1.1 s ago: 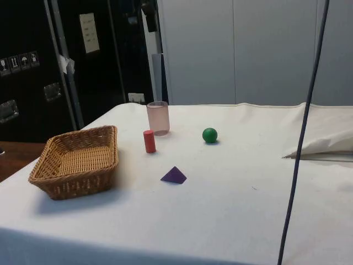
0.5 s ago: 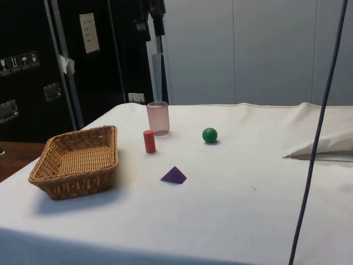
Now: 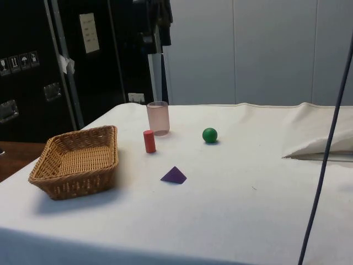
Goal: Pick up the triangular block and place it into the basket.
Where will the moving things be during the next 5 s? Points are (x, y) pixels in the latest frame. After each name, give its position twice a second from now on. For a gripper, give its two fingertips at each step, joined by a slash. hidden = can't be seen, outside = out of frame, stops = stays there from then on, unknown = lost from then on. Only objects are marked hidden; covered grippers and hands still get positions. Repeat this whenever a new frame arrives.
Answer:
black two-finger gripper: (149, 52)/(166, 44) (153, 69)/(170, 59) (155, 89)/(174, 77) (158, 110)/(177, 97) (161, 131)/(179, 116) (164, 151)/(179, 133) (166, 165)/(180, 146) (166, 169)/(181, 152) (165, 174)/(181, 156) (163, 177)/(181, 160) (169, 176)/(176, 167)

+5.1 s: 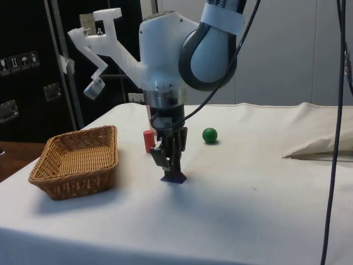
purple triangular block: (174, 176) (167, 167) (151, 147) (134, 131) (113, 130) (93, 129) (84, 143) (82, 152) (87, 159) stops
black two-finger gripper: (170, 176)/(175, 168) (163, 167)/(169, 160) (147, 147)/(153, 140) (130, 131)/(136, 125) (108, 130)/(116, 124) (87, 129)/(95, 123) (78, 142)/(87, 137) (76, 152)/(86, 146) (67, 156)/(91, 143) (61, 151)/(89, 136) (53, 136)/(83, 122)

